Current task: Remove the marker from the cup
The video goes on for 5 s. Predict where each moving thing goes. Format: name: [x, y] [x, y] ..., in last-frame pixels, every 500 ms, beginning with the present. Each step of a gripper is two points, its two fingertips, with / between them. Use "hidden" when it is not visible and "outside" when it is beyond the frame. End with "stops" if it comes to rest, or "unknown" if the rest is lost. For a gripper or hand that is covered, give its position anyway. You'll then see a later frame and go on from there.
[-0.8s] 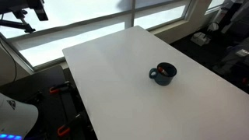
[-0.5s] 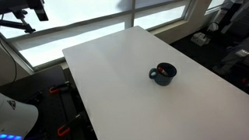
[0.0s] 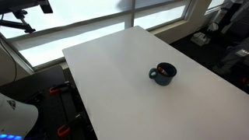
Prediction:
gripper: [50, 12]/outside [66, 4]/outside [86, 13]/outside [101, 36]/[100, 17] [111, 41]/[107, 25] [133, 50]/[125, 34] [150, 61]/[140, 47] [153, 65]/[143, 52] [163, 65]/[153, 53] [175, 67]/[164, 55] [182, 66]/[171, 54]

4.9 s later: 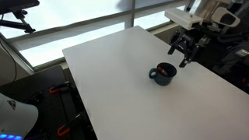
red-capped marker: [163, 72] [163, 72] [163, 72] [163, 72] [163, 72] [163, 72] [164, 72] [165, 72] [171, 65] [173, 50] [166, 47]
gripper: [181, 67]/[170, 55] [181, 66]/[171, 54] [177, 68]/[170, 59] [171, 70]/[165, 62] [165, 69]/[161, 63] [165, 75]/[161, 68] [162, 73]/[160, 70] [162, 73]/[161, 70] [169, 63]/[167, 61] [172, 49]/[169, 47] [166, 47]/[163, 46]

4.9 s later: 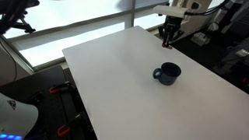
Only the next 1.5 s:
red-capped marker: [167, 47] [163, 53] [159, 59] [156, 64]
gripper: [167, 47]/[164, 46] [167, 51]/[164, 50] [160, 59]/[157, 59] [157, 64]/[150, 62]

